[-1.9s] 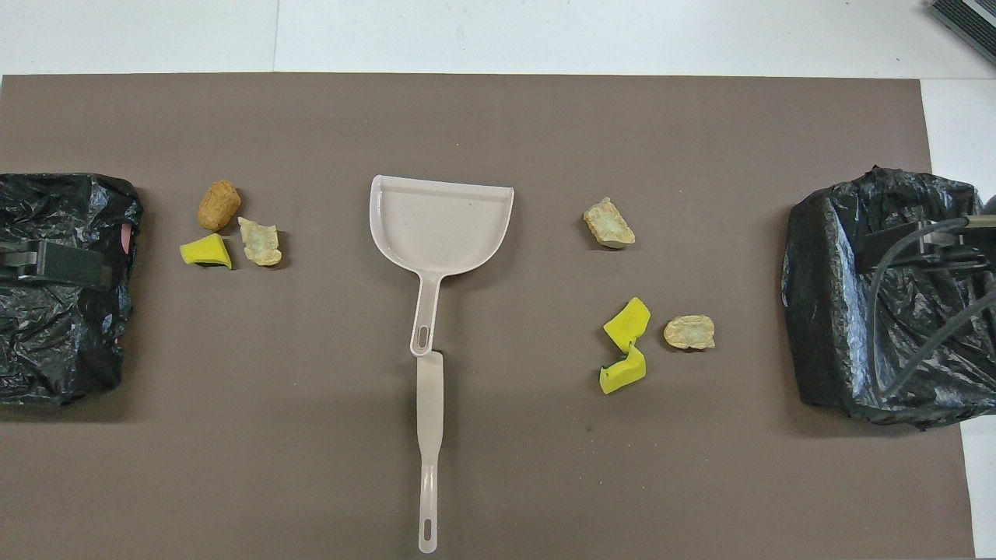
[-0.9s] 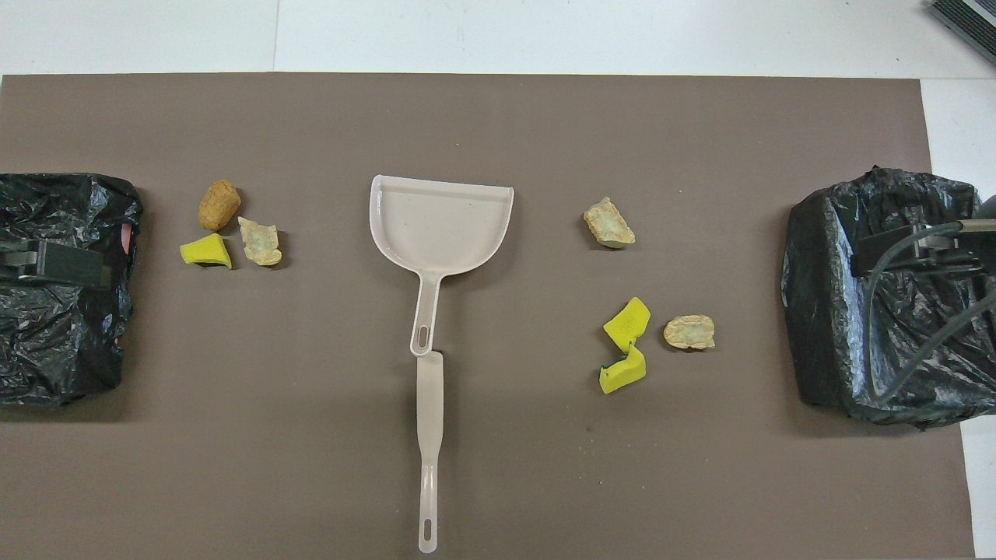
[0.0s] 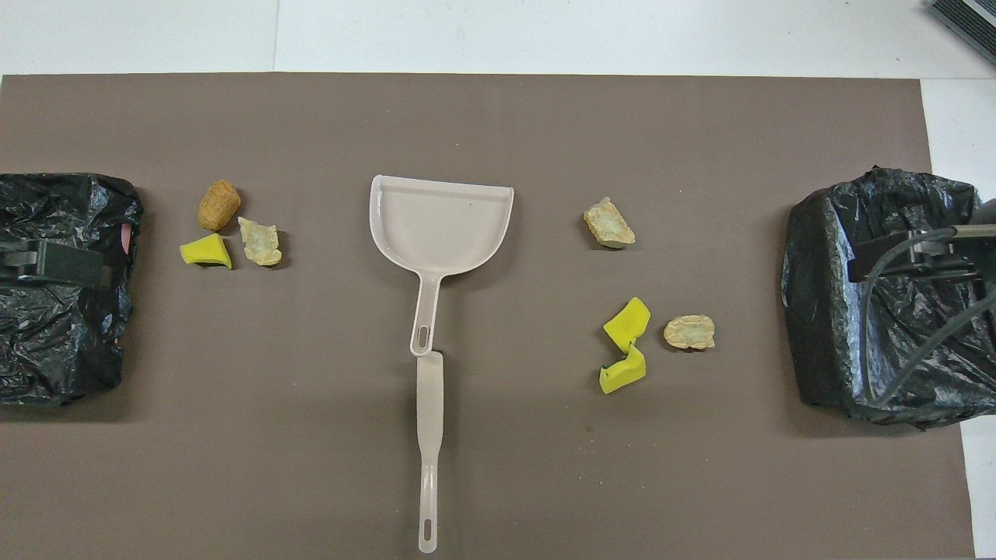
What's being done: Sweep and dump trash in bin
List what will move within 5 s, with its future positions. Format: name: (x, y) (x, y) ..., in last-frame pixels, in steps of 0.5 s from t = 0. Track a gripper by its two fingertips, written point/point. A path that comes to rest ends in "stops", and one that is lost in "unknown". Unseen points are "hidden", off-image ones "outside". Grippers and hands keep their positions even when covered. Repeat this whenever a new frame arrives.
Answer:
robot's left gripper: (96, 280)/(0, 284) (96, 280)/(0, 284) (96, 281)/(1, 285) (98, 283)/(2, 286) (101, 287)/(6, 291) (134, 305)/(41, 305) (292, 400)/(210, 391) (416, 468)/(346, 454) (464, 503)/(403, 491) (469, 490)/(411, 481) (439, 496)/(418, 492)
robot's right gripper: (938, 271)/(851, 270) (937, 275)/(850, 274) (926, 276)/(839, 276) (927, 276)/(840, 277) (924, 280)/(838, 280) (925, 283)/(840, 282) (922, 286)/(836, 286) (876, 271)/(795, 273) (794, 245)/(719, 248) (717, 229)/(648, 232) (702, 228)/(633, 232)

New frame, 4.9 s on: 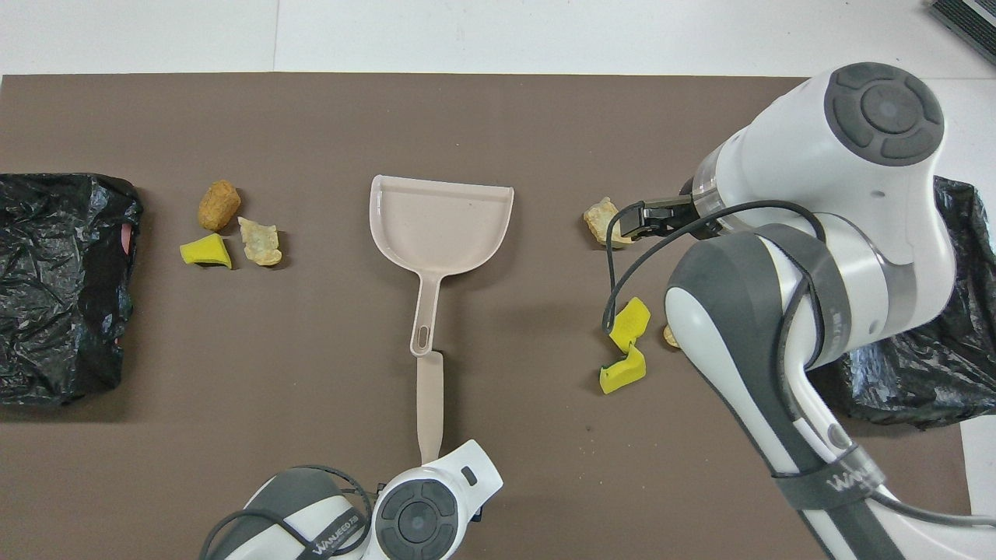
beige dustpan: (440, 240) (440, 240) (436, 238) (426, 234) (423, 232) (423, 232) (423, 232) (422, 232) (432, 223) (457, 204) (477, 197)
beige hand brush: (430, 445) (427, 439) (405, 425) (276, 403) (186, 351) (133, 288) (138, 256) (159, 244) (194, 256) (233, 276) (269, 280)
brown nugget: (219, 204) (219, 204) (219, 204) (219, 204) (219, 204) (219, 204) (219, 204) (219, 204) (235, 205) (271, 209) (313, 214)
yellow sponge wedge: (205, 250) (205, 250) (205, 250) (205, 250) (205, 250) (205, 250) (205, 250) (203, 250) (219, 266) (253, 288) (306, 302)
pale irregular food scrap: (260, 243) (260, 243) (260, 243) (260, 243) (260, 243) (260, 243) (260, 243) (260, 243) (263, 241) (280, 249) (314, 256)
robot's left gripper: (450, 496)/(414, 490) (426, 482)/(409, 480) (369, 485)/(350, 483) (252, 472)/(231, 470) (189, 423)/(168, 425) (145, 352)/(124, 354) (151, 305)/(132, 306) (166, 294)/(148, 295) (196, 305)/(178, 305) (244, 331)/(227, 330) (267, 323)/(249, 324)
robot's right gripper: (703, 228)/(634, 232) (696, 228)/(627, 232) (631, 240)/(563, 236) (566, 255)/(501, 245) (488, 292)/(427, 274) (445, 316)/(390, 295) (419, 309)/(365, 288) (405, 311)/(376, 303) (412, 302)/(393, 298) (467, 273)/(447, 273) (529, 262)/(510, 271)

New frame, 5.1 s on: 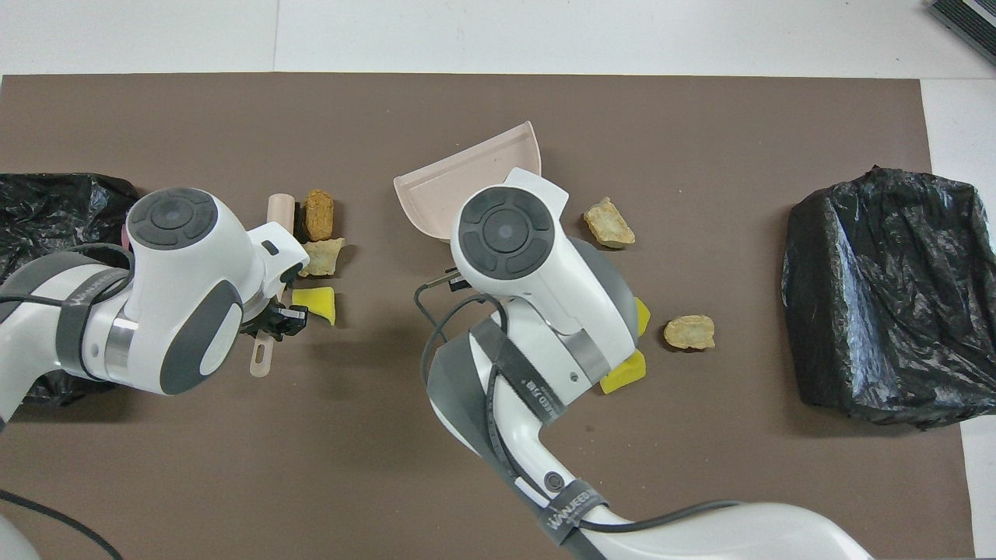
beige dustpan: (479, 196) (484, 236) (506, 273) (515, 290) stops
beige hand brush: (274, 280) (209, 264) (274, 296) (354, 324) (398, 331) (336, 289) (251, 236) (275, 220) (350, 262) (408, 306) (431, 321)
brown nugget: (319, 215) (308, 215) (312, 215) (316, 215) (317, 215) (317, 215) (317, 215) (326, 217) (384, 232) (442, 257) (462, 271)
yellow sponge wedge: (314, 303) (314, 302) (333, 307) (393, 324) (440, 334) (445, 333) (445, 333) (445, 333) (445, 333) (445, 335) (455, 339)
pale irregular food scrap: (319, 257) (317, 254) (332, 250) (382, 245) (424, 246) (426, 252) (426, 252) (426, 252) (432, 256) (469, 280) (491, 293)
robot's left gripper: (257, 318)/(238, 320) (233, 327)/(215, 331) (296, 355)/(279, 356) (387, 380)/(370, 379) (442, 400)/(425, 399) (339, 349)/(320, 349) (247, 289)/(228, 289) (261, 270)/(244, 266) (346, 314)/(330, 311) (412, 360)/(396, 358) (448, 379)/(431, 379)
robot's right gripper: (538, 262)/(519, 273) (570, 277)/(563, 296) (595, 280)/(594, 300) stops

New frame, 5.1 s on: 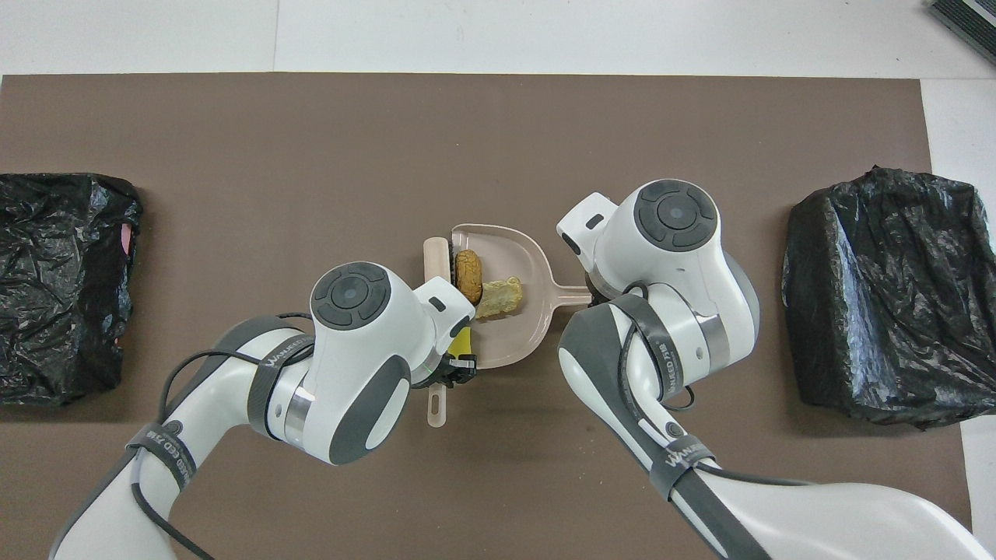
beige dustpan: (515, 296) (520, 297) (506, 283) (590, 264) (700, 251) (756, 249) (939, 285) (990, 318) (993, 311) (990, 298) (939, 266)
beige hand brush: (437, 325) (425, 313) (349, 355) (371, 408) (421, 438) (425, 440) (424, 440) (431, 445) stops
brown nugget: (468, 275) (472, 278) (459, 263) (538, 243) (646, 232) (700, 232) (875, 265) (863, 290) (861, 291) (861, 291) hidden
yellow sponge wedge: (458, 341) (468, 347) (454, 338) (536, 319) (651, 308) (708, 308) (891, 344) (949, 367) (927, 355) (936, 350) (942, 351)
pale irregular food scrap: (498, 297) (503, 299) (492, 285) (573, 263) (682, 249) (737, 249) (924, 284) (958, 315) (903, 313) (895, 313) hidden
robot's left gripper: (448, 376)/(432, 377) (413, 358)/(397, 362) (367, 416)/(348, 420) (398, 468)/(379, 471) (440, 493)/(423, 494) (436, 491)/(419, 492) (438, 489)/(418, 491) (455, 481)/(396, 488) (404, 393)/(344, 408) (313, 360)/(245, 368) (215, 345)/(140, 348)
robot's right gripper: (593, 285)/(594, 304) (592, 286)/(593, 304) (593, 272)/(593, 292) (682, 244)/(683, 265) (796, 232)/(798, 252) (966, 233)/(969, 257) outside outside outside outside outside

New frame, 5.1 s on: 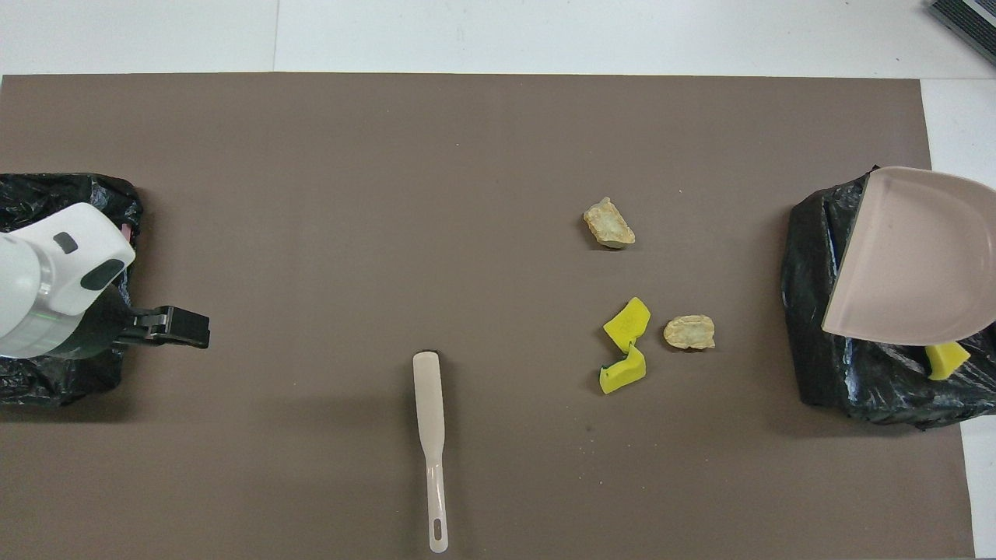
beige dustpan: (931, 261) (831, 219) (700, 180) (577, 177) (508, 192) (440, 210) stops
robot's left gripper: (203, 340)/(127, 344) (162, 287)/(79, 288) (168, 279)/(86, 280) (137, 274)/(48, 276) (104, 283)/(7, 285) (107, 285)/(10, 287) (109, 287)/(12, 288) (118, 256)/(24, 257) (265, 202)/(190, 202) (380, 235)/(314, 227) (425, 281)/(364, 269)
robot's right gripper: outside (938, 277)/(919, 294) (750, 257)/(726, 263) (578, 257)/(556, 258) (471, 277)/(450, 275) (445, 278)/(426, 276) (483, 267)/(425, 257) (490, 323)/(423, 318) (501, 413)/(435, 416) (473, 469)/(411, 471) (473, 478)/(414, 481)

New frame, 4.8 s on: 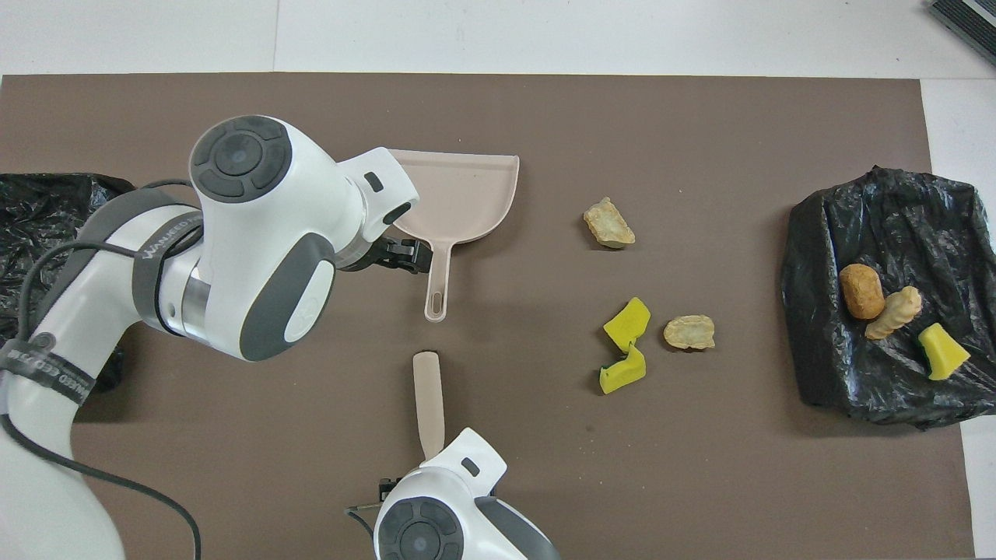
beige dustpan: (447, 210) (447, 210) (447, 210) (447, 210) (449, 209) (441, 201) (422, 197) (410, 208) (415, 238) (423, 274) (427, 294)
beige hand brush: (431, 445) (431, 445) (437, 444) (453, 434) (515, 408) (584, 382) (657, 357) (722, 348) (724, 374) (698, 380) (669, 384)
pale oval food scrap: (689, 333) (689, 333) (689, 333) (689, 333) (689, 333) (689, 333) (689, 333) (690, 334) (688, 344) (665, 347) (643, 347)
robot's left gripper: (411, 263)/(348, 253) (435, 286)/(376, 275) (465, 288)/(408, 281) (462, 288)/(406, 280) (444, 284)/(425, 282) (419, 274)/(399, 271) (370, 275)/(351, 267) (341, 280)/(326, 266) (341, 302)/(330, 285) (342, 339)/(333, 320) (339, 340)/(332, 321)
robot's right gripper: (473, 478)/(413, 481) (469, 479)/(422, 481) (451, 484)/(434, 485) (463, 472)/(446, 471) (521, 452)/(504, 449) (593, 421)/(576, 414) (694, 391)/(676, 386) (764, 397)/(748, 398) (741, 419)/(726, 423) (689, 428)/(673, 428) (644, 427)/(629, 422)

